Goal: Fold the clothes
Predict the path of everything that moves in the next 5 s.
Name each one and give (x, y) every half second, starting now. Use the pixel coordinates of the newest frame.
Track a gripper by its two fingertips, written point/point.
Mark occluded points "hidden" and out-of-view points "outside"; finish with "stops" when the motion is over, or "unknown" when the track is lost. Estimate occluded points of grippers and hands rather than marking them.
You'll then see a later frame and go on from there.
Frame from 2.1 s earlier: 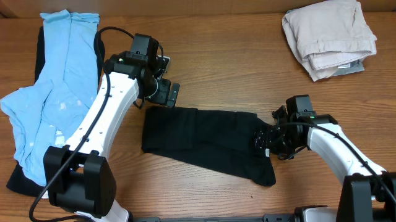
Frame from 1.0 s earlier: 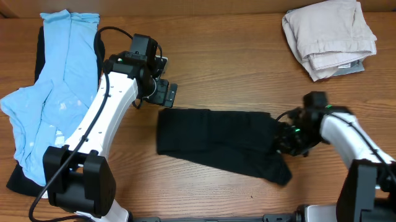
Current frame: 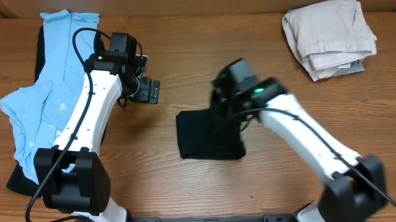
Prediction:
robot's left gripper: (125, 94)/(155, 97) (125, 94)/(155, 97) (125, 93)/(155, 96) (125, 93)/(155, 96) (125, 93)/(155, 96) (125, 93)/(155, 95) (126, 92)/(155, 94) (126, 92)/(155, 94) (124, 91)/(154, 94) (120, 87)/(150, 90) (118, 87)/(148, 90)
robot's right gripper: (210, 121)/(210, 121) (183, 132)/(199, 128) (199, 126)/(219, 122) (211, 134)/(212, 134) (179, 164)/(194, 155) (195, 121)/(211, 117) (202, 127)/(213, 125) (209, 116)/(220, 116) (213, 118)/(213, 118) (167, 111)/(182, 108) (175, 113)/(196, 111)

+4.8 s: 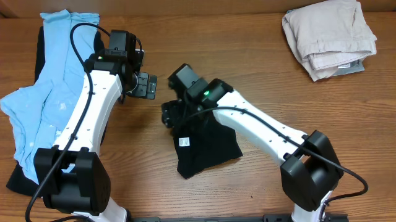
black garment with white tag: (205, 136) (205, 135) (205, 134) (203, 134) (203, 134) (206, 134) (211, 122) (215, 111) (218, 108) stops
robot's left gripper: (120, 87)/(150, 90) (118, 87)/(148, 90) (117, 87)/(148, 89) (102, 86)/(133, 85) (89, 87)/(121, 83) (92, 86)/(123, 83) stops
robot's right gripper: (166, 121)/(187, 117) (185, 110)/(205, 108) (195, 104)/(195, 104) (176, 128)/(176, 128) (199, 128)/(218, 126) (213, 152)/(233, 148) (229, 124)/(249, 124) (243, 80)/(270, 89) (217, 81)/(240, 102) (206, 104)/(219, 131) (209, 114)/(220, 140)

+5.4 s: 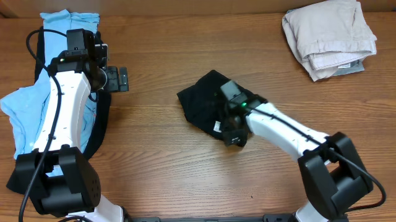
black garment with white tag: (218, 107) (225, 103) (226, 103) (226, 103) (226, 99) (226, 91) (226, 84) (256, 38) (303, 8) (323, 19) (327, 25)
robot's right gripper: (221, 111)/(230, 137) (257, 93)/(262, 120) (244, 109)/(258, 132) (237, 117)/(255, 140) (223, 116)/(237, 130) (233, 115)/(235, 118) (238, 95)/(239, 95) (265, 34)/(266, 34) outside (337, 30)/(339, 32) (349, 22)/(366, 41)

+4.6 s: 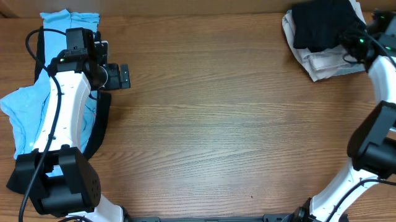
black garment with white tag: (325, 23) (327, 26) (327, 27) (327, 30) stops
robot's right gripper: (340, 32)/(347, 40) (355, 10)/(376, 27) outside/(368, 1) (326, 41)/(353, 48) (353, 12)/(386, 25) outside outside (351, 66)/outside (306, 105)/(343, 107) (295, 119)/(328, 120) (288, 124)/(321, 126)

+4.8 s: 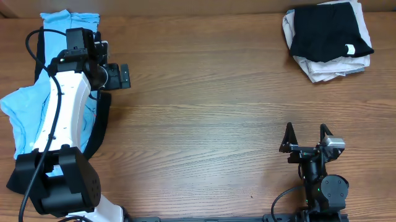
robot's left gripper: (98, 84)/(128, 79) (98, 84)/(128, 79) (98, 86)/(128, 81) (99, 62)/(131, 60) (105, 110)/(138, 110) (98, 120)/(132, 120) (100, 131)/(134, 130) stops

